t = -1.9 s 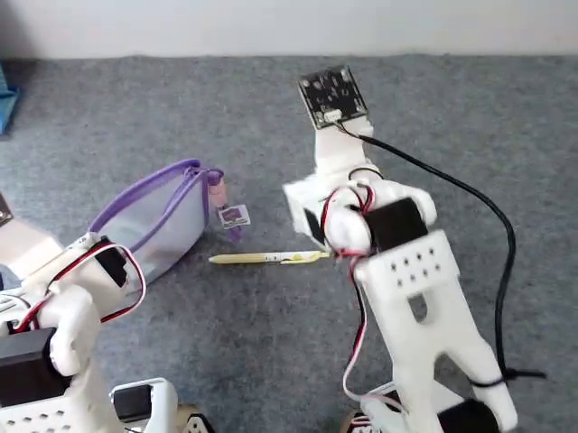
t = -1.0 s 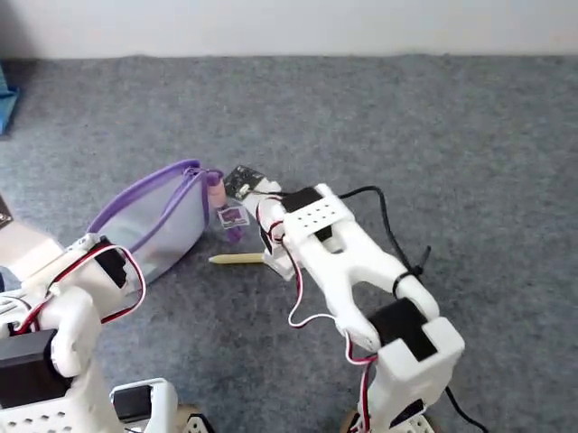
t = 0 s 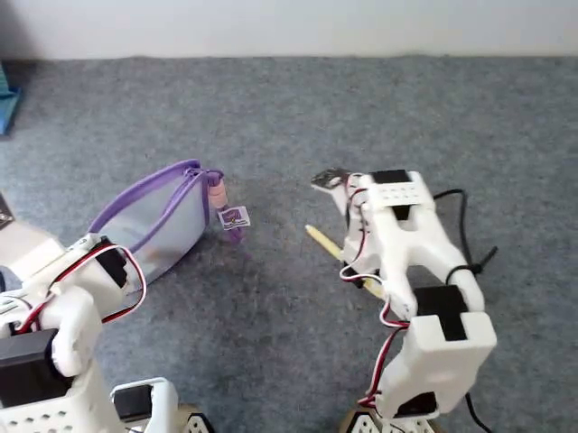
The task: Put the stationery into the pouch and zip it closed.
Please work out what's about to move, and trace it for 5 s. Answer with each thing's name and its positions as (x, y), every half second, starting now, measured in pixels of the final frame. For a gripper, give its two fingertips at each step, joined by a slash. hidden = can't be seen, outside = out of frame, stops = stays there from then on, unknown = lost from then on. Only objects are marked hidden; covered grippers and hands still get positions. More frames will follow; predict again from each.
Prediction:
yellow pen: (351, 265) (352, 264) (350, 260) (337, 246) (299, 233) (163, 167) (138, 126) (145, 168) (152, 227) stops
right gripper: (359, 286)/(374, 267) (338, 267)/(352, 250) (320, 248)/(332, 233) (313, 224)/(323, 215) (276, 195)/(286, 189) (131, 121)/(153, 109) (108, 83)/(130, 70) (158, 99)/(182, 85) (217, 125)/(246, 110) (222, 202)/(247, 187) (213, 202)/(235, 189)

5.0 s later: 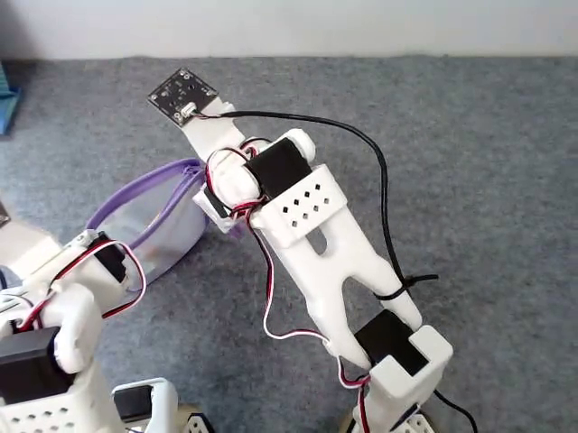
yellow pen: (152, 227) (151, 226) (152, 227) (159, 246) (247, 348) (247, 348) (247, 348) (247, 348) (234, 340) (210, 327) (187, 314)
clear pouch with purple zipper: (146, 226) (145, 224) (148, 227) (157, 239) (230, 328) (230, 328) (230, 328) (230, 328) (216, 323) (193, 313) (169, 304)
left gripper: (91, 243)/(98, 247) (91, 243)/(98, 247) (91, 243)/(98, 247) (143, 216)/(153, 218) (140, 203)/(239, 190) (74, 235)/(172, 190) (27, 253)/(120, 189) (14, 257)/(103, 190) stops
right gripper: (213, 202)/(235, 189) (214, 195)/(226, 188) (238, 191)/(248, 185) (256, 221)/(267, 213) (277, 280)/(291, 271) (314, 325)/(333, 314) (329, 353)/(348, 342) (313, 361)/(332, 354) (294, 351)/(312, 344) (280, 331)/(295, 323) (266, 311)/(279, 302)

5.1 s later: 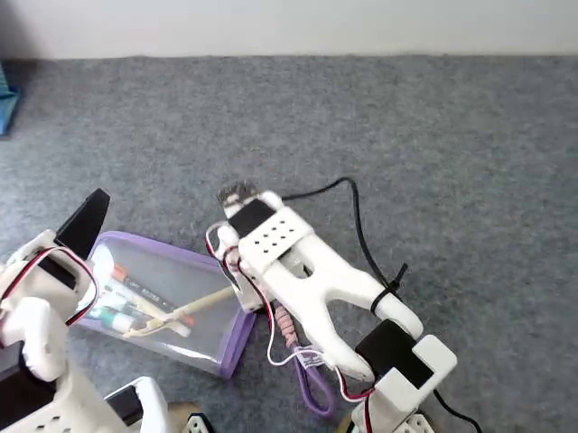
yellow pen: (182, 311) (180, 295) (177, 278) (181, 256) (215, 208) (241, 176) (235, 202) hidden hidden hidden hidden
clear pouch with purple zipper: (164, 302) (167, 287) (170, 272) (178, 252) (211, 214) (235, 189) (227, 213) (216, 220) (210, 225) (206, 218) (228, 226)
left gripper: (14, 257)/(104, 190) (14, 257)/(104, 190) (15, 257)/(104, 190) (20, 258)/(109, 193) (42, 260)/(135, 204) (74, 259)/(172, 219) (135, 245)/(231, 235) (147, 230)/(221, 223) (131, 239)/(212, 221) (127, 233)/(193, 216) (130, 226)/(169, 215)
right gripper: (264, 307)/(275, 298) (268, 276)/(279, 267) (271, 246)/(282, 236) (273, 212)/(283, 202) (263, 164)/(275, 154) (252, 135)/(265, 124) (235, 175)/(246, 162) (220, 187)/(230, 173) (217, 196)/(227, 182) stops

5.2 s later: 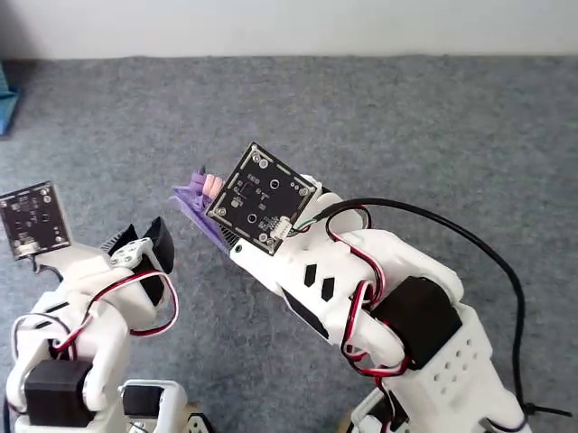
yellow pen: hidden hidden hidden hidden hidden hidden hidden (190, 226) (188, 223) (188, 231) (196, 211)
clear pouch with purple zipper: (244, 235) (233, 215) (218, 223) (211, 237) (209, 240) (204, 238) (199, 234) (193, 231) (192, 231) (189, 238) (203, 211)
left gripper: (132, 224)/(160, 217) (128, 250)/(207, 255) (134, 246)/(224, 262) (147, 236)/(225, 262) (152, 224)/(211, 248) (151, 218)/(194, 235) (152, 222)/(183, 231) (153, 226)/(172, 226) (154, 224)/(169, 223) (151, 232)/(165, 233) (147, 241)/(158, 243)
right gripper: (219, 195)/(228, 181) (221, 186)/(230, 172) (213, 197)/(222, 182) (204, 209)/(214, 195) (201, 214)/(211, 200) (198, 210)/(208, 196) (195, 201)/(205, 187) (191, 192)/(201, 179) (188, 157)/(198, 145) (205, 124)/(214, 114) (247, 105)/(256, 97)

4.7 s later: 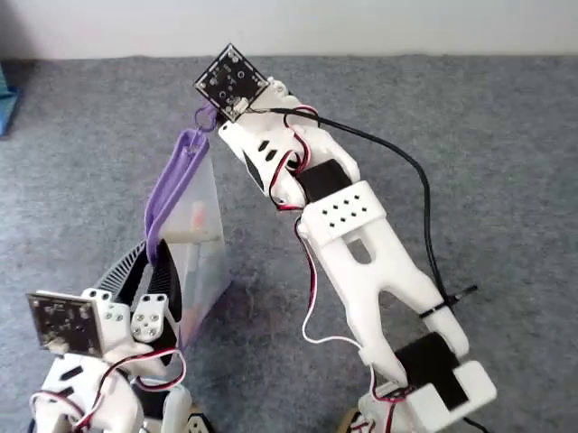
yellow pen: (188, 236) (203, 189) (216, 182) (228, 190) (241, 197) (248, 201) stops
clear pouch with purple zipper: (187, 242) (217, 184) (238, 173) (252, 186) (263, 198) (269, 204) stops
left gripper: (150, 236)/(163, 239) (145, 244)/(154, 246) (131, 248)/(183, 249) (124, 253)/(195, 253) (123, 260)/(189, 258) (139, 263)/(164, 263) (163, 285)/(173, 288) (167, 295)/(176, 297) (154, 298)/(164, 299) (140, 301)/(150, 300) (140, 301)/(150, 300)
right gripper: (215, 110)/(224, 101) (275, 101)/(284, 93) (313, 120)/(322, 112) (353, 162)/(368, 158) (400, 208)/(422, 209) (424, 264)/(446, 270) (409, 289)/(420, 288) (404, 309)/(414, 308) (404, 316)/(414, 315) stops

